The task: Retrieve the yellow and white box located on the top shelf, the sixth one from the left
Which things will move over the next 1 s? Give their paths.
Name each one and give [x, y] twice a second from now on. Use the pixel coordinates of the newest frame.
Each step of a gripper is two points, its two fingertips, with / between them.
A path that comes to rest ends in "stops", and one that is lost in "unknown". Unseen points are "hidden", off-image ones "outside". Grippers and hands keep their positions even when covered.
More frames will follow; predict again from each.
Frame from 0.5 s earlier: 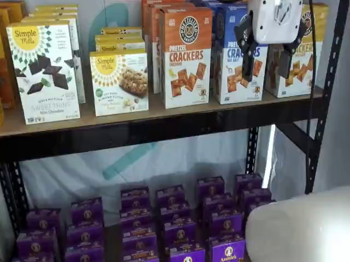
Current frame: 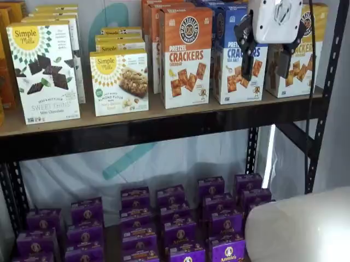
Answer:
white robot gripper with black fingers: [248, 80]/[284, 77] [261, 73]/[295, 68] [278, 61]/[309, 56]

